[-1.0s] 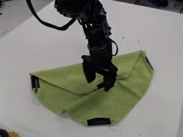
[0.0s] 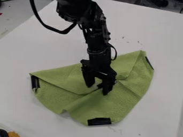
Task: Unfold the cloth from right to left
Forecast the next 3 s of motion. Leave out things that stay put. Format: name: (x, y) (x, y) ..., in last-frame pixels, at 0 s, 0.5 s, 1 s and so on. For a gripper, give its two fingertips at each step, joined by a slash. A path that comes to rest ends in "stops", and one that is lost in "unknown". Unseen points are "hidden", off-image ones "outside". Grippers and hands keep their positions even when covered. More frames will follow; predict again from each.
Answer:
green cloth with black tape: (97, 87) (97, 87) (97, 86) (97, 86) (96, 84) (93, 80) (91, 78)
black robot gripper: (89, 87)/(105, 95) (92, 84)/(103, 90) (95, 82)/(102, 86) (97, 80)/(101, 82) (87, 63)/(89, 64) (75, 47)/(77, 48) (74, 38)/(76, 39)

